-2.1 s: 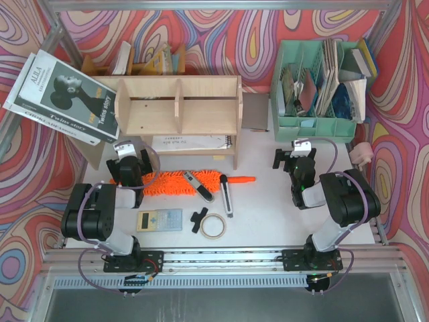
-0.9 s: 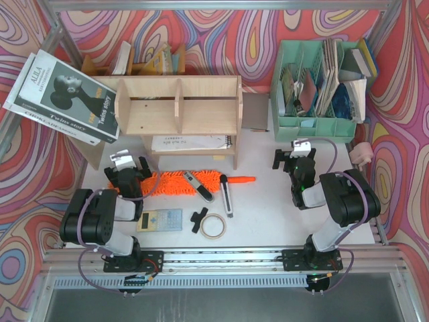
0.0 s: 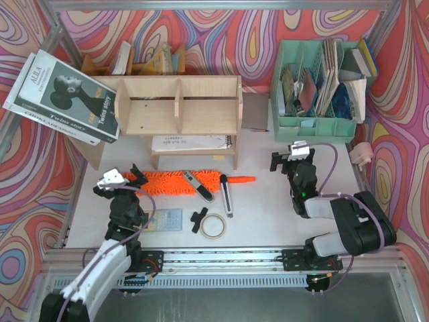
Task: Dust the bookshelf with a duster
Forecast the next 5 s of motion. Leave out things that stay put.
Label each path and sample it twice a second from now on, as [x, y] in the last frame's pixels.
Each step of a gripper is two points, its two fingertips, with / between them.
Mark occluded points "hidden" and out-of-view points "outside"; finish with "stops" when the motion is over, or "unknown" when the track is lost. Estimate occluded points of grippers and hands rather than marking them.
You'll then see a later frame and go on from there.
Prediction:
black and white utility knife: [227, 196] [227, 196] [227, 196] [227, 196] [227, 196] [227, 196] [227, 196] [227, 196] [227, 196] [228, 196] [235, 197]
robot's left gripper: [111, 174]/[134, 163] [117, 181]/[142, 172] [138, 170]/[164, 169] [140, 159]/[168, 162] [145, 147]/[174, 146] [138, 152]/[166, 148] [143, 152]/[171, 147] [138, 152]/[166, 146] stops
robot's right gripper: [274, 152]/[297, 150] [275, 154]/[298, 151] [272, 154]/[295, 151] [277, 143]/[298, 147] [248, 158]/[269, 156] [233, 190]/[248, 186] [227, 197]/[239, 193] [220, 195]/[231, 192] [220, 194]/[229, 191] [224, 194]/[230, 192] [230, 191]/[236, 189]

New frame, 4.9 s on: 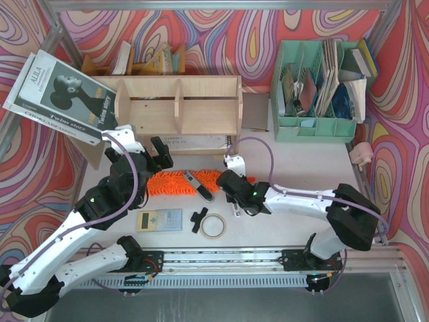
black and white utility knife: [233, 196] [246, 203] [259, 210] [268, 207] [270, 208] stops
robot's left gripper: [140, 151]/[167, 145] [140, 151]/[167, 145] [141, 151]/[168, 145] [141, 152]/[168, 146] [142, 151]/[169, 145] [142, 151]/[169, 145] [139, 152]/[166, 146] [138, 155]/[165, 148] [137, 156]/[164, 150] [135, 157]/[162, 151] [135, 159]/[162, 153]
robot's right gripper: [228, 191]/[235, 190] [244, 198]/[251, 196] [257, 206]/[263, 206] [267, 202]/[274, 204] [267, 206]/[274, 209] [264, 201]/[280, 207] [235, 192]/[254, 189] [211, 194]/[225, 186] [194, 194]/[204, 187] [193, 191]/[202, 185] [197, 193]/[205, 187]

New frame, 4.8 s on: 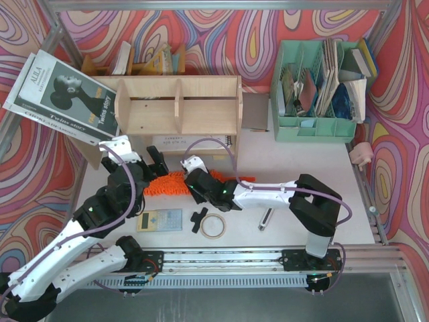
robot's left gripper: [135, 158]/[162, 153] [135, 159]/[162, 153] [135, 159]/[161, 153] [135, 159]/[162, 153] [137, 158]/[164, 152] [138, 159]/[164, 151] [140, 163]/[165, 153] [148, 178]/[172, 166] [154, 195]/[175, 181] [162, 198]/[178, 181] [168, 200]/[178, 184]
robot's right gripper: [195, 192]/[203, 186] [198, 195]/[206, 189] [200, 193]/[205, 189] [203, 190]/[208, 186] [219, 194]/[224, 190] [238, 206]/[244, 203] [245, 215]/[251, 212] [243, 217]/[249, 214] [238, 214]/[251, 207] [234, 199]/[251, 193] [226, 190]/[246, 185]

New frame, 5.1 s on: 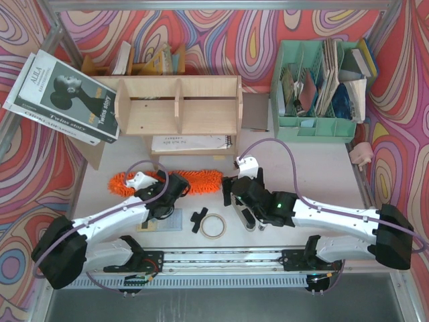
orange duster: [180, 182] [180, 182] [180, 182] [175, 184] [161, 182] [152, 177] [148, 179] [148, 182] stops
robot's left gripper: [170, 199]/[179, 183] [175, 193]/[182, 179] [176, 188]/[179, 180] [173, 185]/[173, 184] [161, 182]/[161, 182] [150, 178]/[150, 177] [147, 180]/[147, 179] [147, 184]/[147, 184] [148, 185]/[148, 185] [146, 189]/[146, 185] [139, 202]/[143, 181]
robot's right gripper: [225, 190]/[244, 184] [222, 192]/[241, 185] [222, 192]/[241, 185] [223, 194]/[242, 185] [216, 200]/[232, 185] [209, 204]/[221, 187] [199, 199]/[209, 181] [196, 201]/[203, 187] [198, 200]/[201, 193] [197, 203]/[199, 197] [198, 203]/[200, 197]

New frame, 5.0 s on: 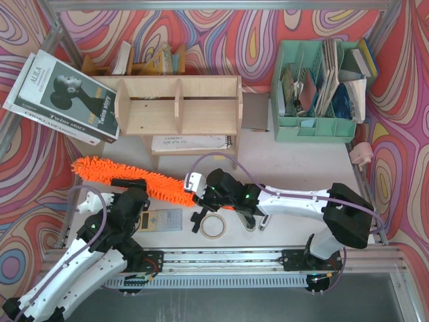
orange duster: [149, 184] [140, 190] [139, 189] [137, 189] [134, 188] [136, 188] [140, 187] [143, 185] [135, 173] [122, 163] [120, 162]
robot's left gripper: [139, 202]/[144, 181] [155, 189]/[158, 178] [153, 185]/[154, 181] [153, 185]/[153, 181] [151, 184]/[151, 180] [151, 184]/[151, 180] [143, 195]/[144, 173] [105, 190]/[111, 166] [75, 156]/[101, 140] [64, 142]/[100, 138] [93, 152]/[125, 154]
robot's right gripper: [198, 203]/[200, 197] [190, 208]/[192, 202] [188, 208]/[190, 200] [187, 208]/[191, 197] [185, 211]/[189, 200] [187, 209]/[189, 203] [195, 208]/[197, 202] [200, 208]/[202, 202] [189, 195]/[191, 188] [182, 185]/[184, 179] [180, 182]/[183, 176]

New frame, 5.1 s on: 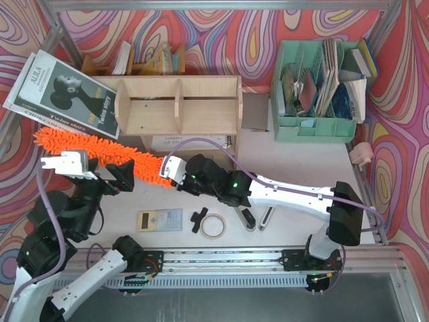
orange duster: [120, 162] [119, 160] [113, 155] [111, 154] [115, 157] [112, 154] [108, 152] [105, 151] [117, 158] [121, 153] [139, 165]
robot's left gripper: [103, 157]/[133, 159] [102, 170]/[131, 173] [88, 175]/[118, 173] [84, 176]/[114, 173] [81, 176]/[111, 171] [76, 178]/[105, 170] [75, 179]/[104, 170] stops
robot's right gripper: [180, 182]/[183, 176] [179, 183]/[182, 176] [176, 176]/[178, 170] [171, 174]/[174, 167] [176, 179]/[178, 173] [174, 176]/[177, 169] [174, 178]/[176, 171] [170, 172]/[172, 165] [183, 184]/[185, 177] [182, 175]/[184, 168] [198, 188]/[201, 182]

